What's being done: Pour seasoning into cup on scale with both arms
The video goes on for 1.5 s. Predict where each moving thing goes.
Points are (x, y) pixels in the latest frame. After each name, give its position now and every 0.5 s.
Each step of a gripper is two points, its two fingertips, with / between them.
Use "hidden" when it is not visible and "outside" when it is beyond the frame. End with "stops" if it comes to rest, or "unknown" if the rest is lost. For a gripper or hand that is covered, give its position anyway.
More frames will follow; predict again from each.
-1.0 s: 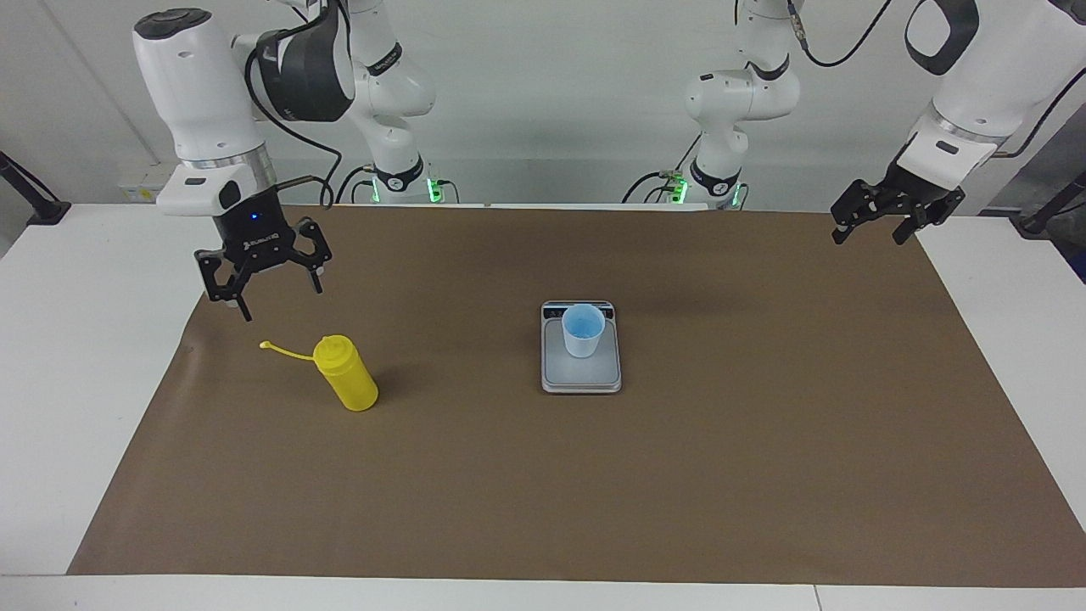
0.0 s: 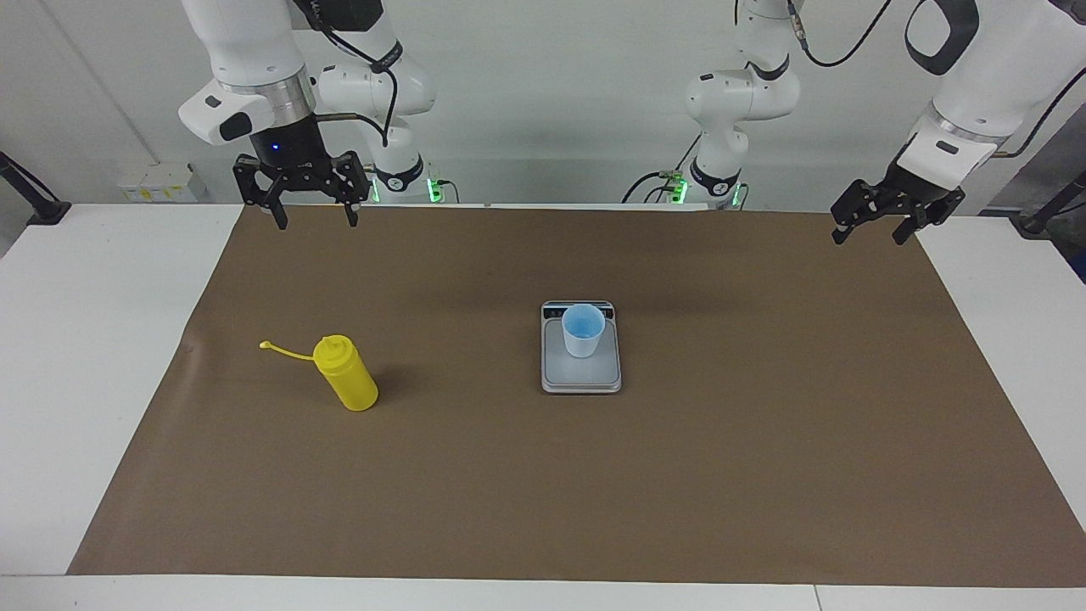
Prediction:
robot's right gripper: (286, 225)/(351, 223) (284, 228)/(349, 227) (266, 227)/(330, 229) (269, 225)/(331, 229)

